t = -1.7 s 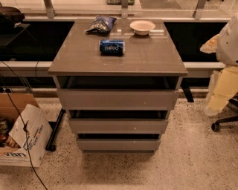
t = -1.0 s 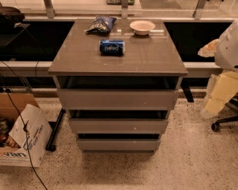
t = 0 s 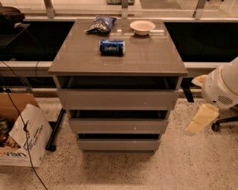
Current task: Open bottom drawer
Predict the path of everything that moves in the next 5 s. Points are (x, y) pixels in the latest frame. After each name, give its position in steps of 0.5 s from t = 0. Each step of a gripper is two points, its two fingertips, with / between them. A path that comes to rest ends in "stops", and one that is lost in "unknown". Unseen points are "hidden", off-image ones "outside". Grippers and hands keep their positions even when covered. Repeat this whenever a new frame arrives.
robot gripper with yellow fingers: (188, 133)/(192, 82) (182, 135)/(189, 84) (173, 140)/(181, 94) (162, 146)/(173, 105) (155, 149)/(168, 111) (146, 151)/(162, 118) (139, 153)/(156, 126) (136, 155)/(153, 131) (133, 155)/(151, 133) (130, 154)/(148, 134) (129, 154)/(146, 137)

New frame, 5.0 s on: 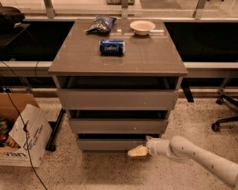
gray drawer: (118, 142) (118, 142) (118, 142) (118, 142) (118, 142) (118, 145) (118, 147) (118, 148) (118, 148) (118, 148) (118, 150)
robot gripper with yellow fingers: (129, 154)/(146, 137) (128, 151)/(144, 138) (127, 148)/(143, 137) (126, 145)/(142, 135) (126, 143)/(139, 135) (134, 147)/(140, 143) (136, 148)/(140, 145) (133, 150)/(140, 145) (130, 156)/(144, 146) (132, 162)/(146, 149) (136, 164)/(143, 155)

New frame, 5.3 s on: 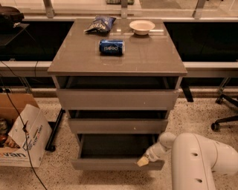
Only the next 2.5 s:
gray drawer: (118, 153) (118, 156) (118, 156) (118, 157) (118, 160) (118, 163)
robot gripper with yellow fingers: (138, 164)/(141, 160) (136, 168)/(142, 160) (134, 170)/(144, 160) (135, 176)/(146, 164) (137, 181)/(145, 171) (139, 186)/(145, 178)

